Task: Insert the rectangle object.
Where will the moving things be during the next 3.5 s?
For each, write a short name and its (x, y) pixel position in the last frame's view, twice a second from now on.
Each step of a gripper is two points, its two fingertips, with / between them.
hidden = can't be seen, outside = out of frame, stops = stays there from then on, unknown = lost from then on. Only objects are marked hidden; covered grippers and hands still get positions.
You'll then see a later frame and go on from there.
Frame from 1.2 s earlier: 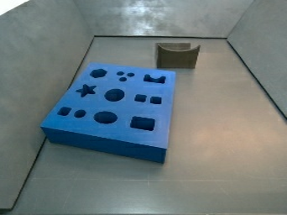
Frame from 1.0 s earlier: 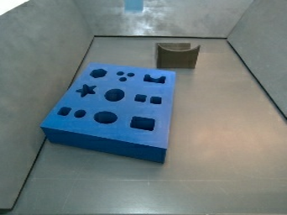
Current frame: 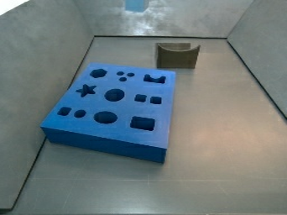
light blue rectangular block: (136, 1) (137, 12) (142, 44) (142, 72) (144, 84) (146, 96) (144, 103) (142, 106)
gripper: outside outside (155, 46)/(140, 37) (148, 79)/(142, 68) (151, 90)/(149, 76) (147, 103)/(152, 88) (145, 109)/(150, 94) (142, 110)/(147, 96)

